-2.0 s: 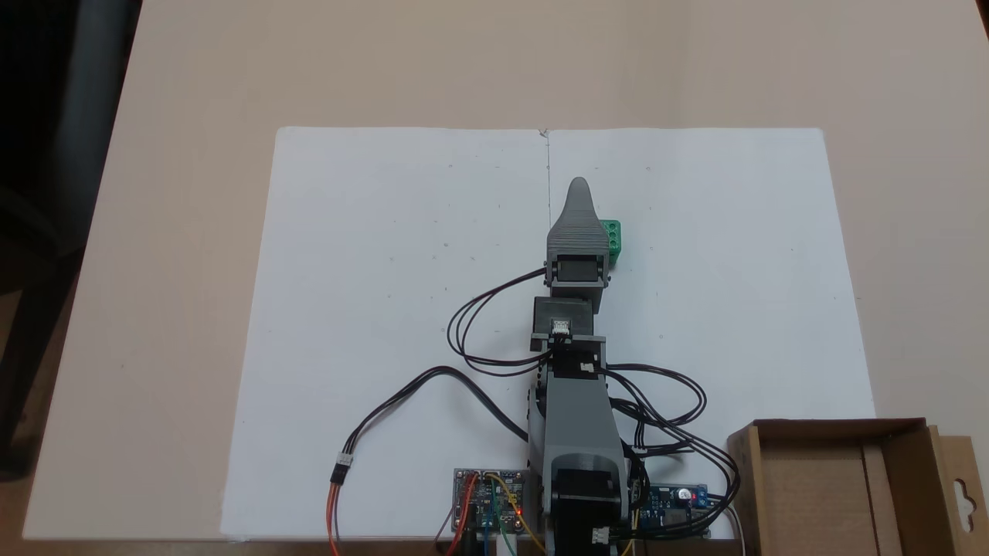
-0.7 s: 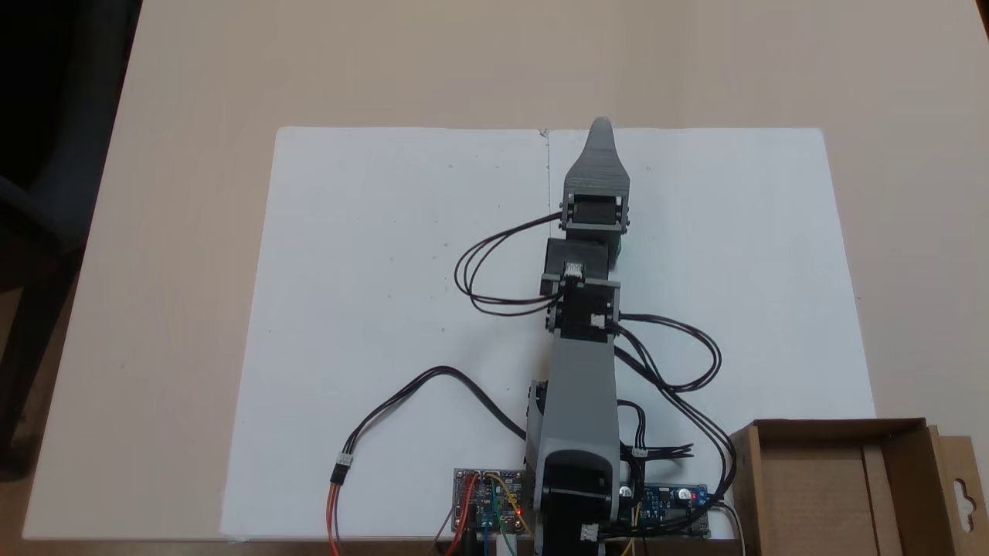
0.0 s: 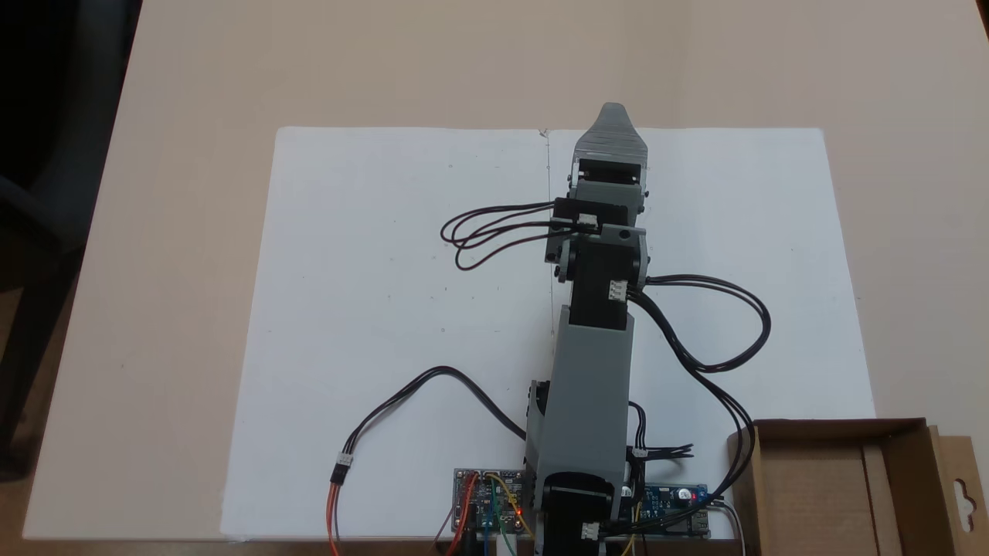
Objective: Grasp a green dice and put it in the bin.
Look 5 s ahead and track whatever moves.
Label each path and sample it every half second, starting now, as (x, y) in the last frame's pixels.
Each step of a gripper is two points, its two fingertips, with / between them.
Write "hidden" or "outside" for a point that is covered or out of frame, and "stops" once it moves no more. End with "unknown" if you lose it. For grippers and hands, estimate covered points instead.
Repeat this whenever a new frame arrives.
gripper: (613, 77)/(600, 139) (592, 168)/(586, 228) (611, 170)/(596, 225) (638, 176)/(610, 225) (638, 171)/(611, 218) (639, 163)/(613, 209) (636, 172)/(610, 217) (624, 187)/(602, 231) (621, 193)/(601, 236) (620, 191)/(601, 232) (612, 208)/(601, 230)

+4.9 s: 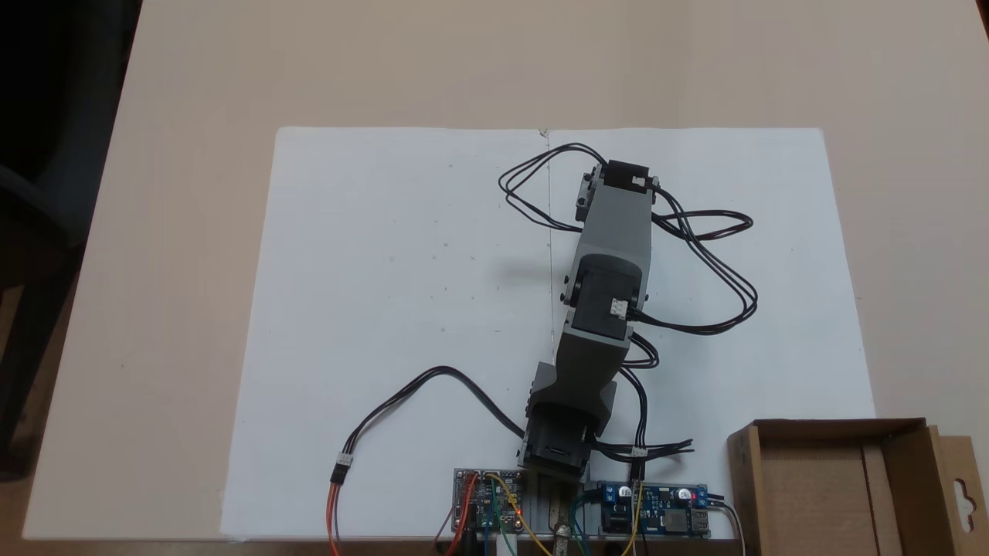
gripper: (615, 202)/(601, 230) (626, 179)/(616, 202) (690, 142)/(676, 167) (892, 301)/(856, 308) (954, 477)/(914, 463) (954, 502)/(896, 476) outside/(919, 453) (958, 182)/(888, 220) (688, 2)/(664, 68) (575, 70)/(568, 130) (575, 79)/(568, 131)

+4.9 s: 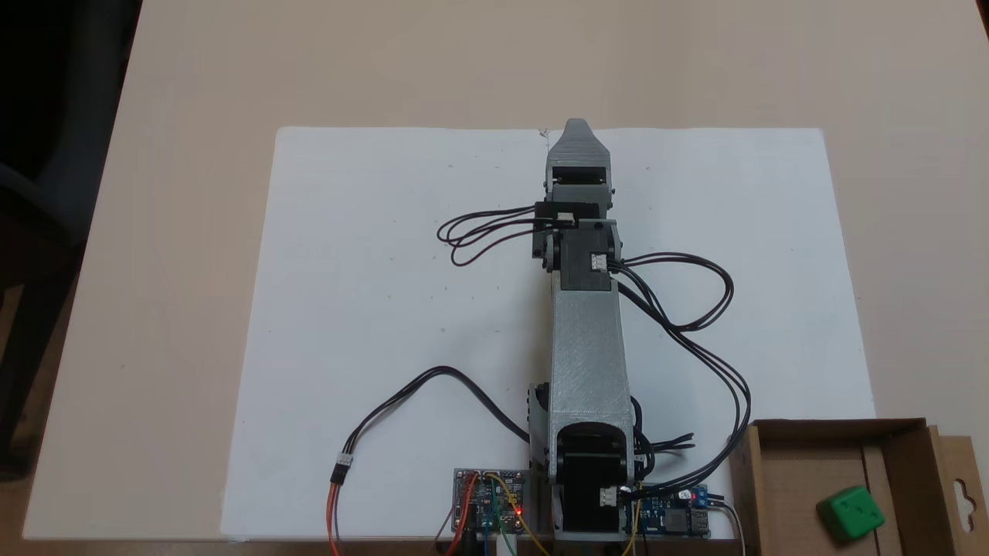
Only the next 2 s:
gripper: (573, 88)/(566, 142) (583, 81)/(574, 126) (576, 153)/(568, 190) (575, 184)/(567, 213) (580, 178)/(571, 203)

